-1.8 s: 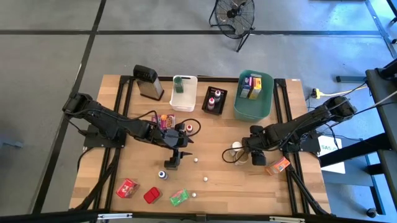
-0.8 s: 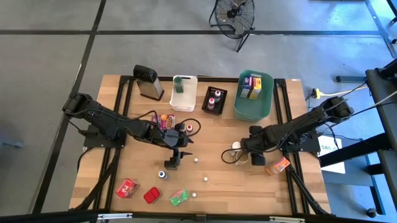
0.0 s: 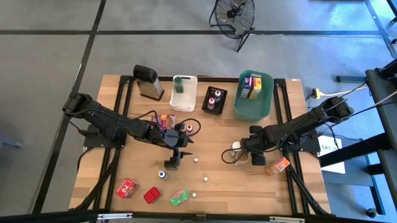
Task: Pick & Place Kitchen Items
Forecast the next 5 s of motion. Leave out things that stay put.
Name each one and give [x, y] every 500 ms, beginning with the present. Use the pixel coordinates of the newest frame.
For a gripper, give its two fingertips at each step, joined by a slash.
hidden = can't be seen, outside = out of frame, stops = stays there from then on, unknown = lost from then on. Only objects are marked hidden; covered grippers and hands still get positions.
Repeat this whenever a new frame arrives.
robot's right gripper: [252, 152]/[251, 145] [252, 151]/[252, 146] [252, 151]/[252, 146] [252, 150]/[252, 147] [253, 150]/[253, 147] [257, 148]/[257, 145] [260, 146]/[261, 143] [248, 127]/[248, 124] [222, 114]/[222, 111] [216, 107]/[217, 104] [218, 108]/[219, 105]

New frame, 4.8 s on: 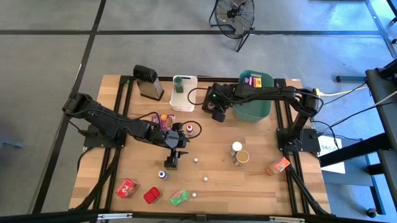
robot's left gripper: [189, 142]/[188, 153] [189, 142]/[187, 153] [189, 142]/[187, 153] [189, 142]/[187, 153] [189, 142]/[187, 153] [188, 142]/[187, 153] [188, 142]/[187, 153] [188, 142]/[187, 153] [188, 142]/[187, 153] [188, 142]/[186, 153] [182, 144]/[180, 154]
robot's right gripper: [217, 107]/[218, 104] [217, 109]/[218, 106] [217, 110]/[218, 108] [217, 111]/[218, 108] [217, 112]/[218, 109] [217, 112]/[218, 110] [217, 114]/[218, 110] [217, 114]/[219, 109] [219, 112]/[221, 106] [219, 118]/[220, 112] [224, 134]/[225, 128]

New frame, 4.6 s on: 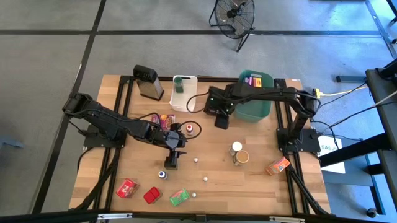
robot's left gripper: [187, 142]/[186, 153] [180, 143]/[179, 154] [177, 141]/[175, 152] [178, 136]/[177, 149] [168, 132]/[167, 144] [167, 129]/[167, 142] [166, 131]/[166, 143] stops
robot's right gripper: [220, 120]/[221, 114] [224, 138]/[225, 131] [225, 138]/[225, 131] [225, 141]/[226, 134] [225, 149]/[226, 141] stops

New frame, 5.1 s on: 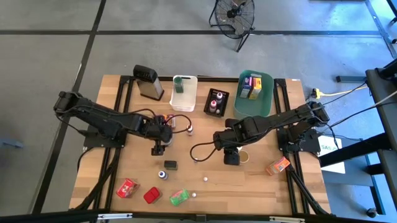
spice jar with black lid: [168, 140] [168, 140] [168, 140] hidden hidden hidden [177, 98] [179, 96] [183, 92] [186, 94] [187, 95]
robot's left gripper: [168, 131]/[168, 146] [168, 131]/[168, 145] [168, 133]/[167, 147] [169, 134]/[169, 145] [169, 135]/[169, 143] [170, 129]/[169, 138] [174, 106]/[174, 114] [180, 86]/[180, 94] [181, 89]/[182, 95] [186, 88]/[188, 95] [186, 89]/[188, 95]

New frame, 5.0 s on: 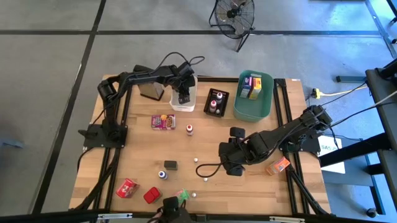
robot's left gripper: [186, 89]/[188, 95] [186, 89]/[188, 96] [187, 92]/[189, 99] [187, 92]/[189, 99] [188, 92]/[189, 99] [188, 92]/[189, 99] [187, 92]/[189, 99] [187, 92]/[189, 101] [187, 89]/[190, 98] [175, 91]/[178, 101] [159, 113]/[162, 123]

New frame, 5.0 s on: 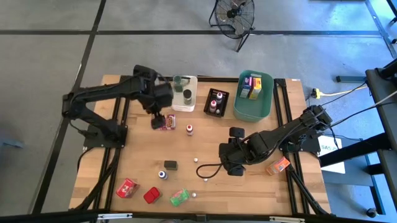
robot's left gripper: [159, 113]/[162, 123] [152, 132]/[154, 145] [145, 148]/[146, 161] [137, 156]/[141, 169] [124, 172]/[133, 182] [123, 186]/[132, 196] [117, 189]/[126, 198] stops
robot's right gripper: [227, 155]/[228, 147] [226, 157]/[226, 149] [224, 158]/[224, 150] [222, 159]/[221, 151] [218, 160]/[215, 152] [214, 153]/[212, 145] stops

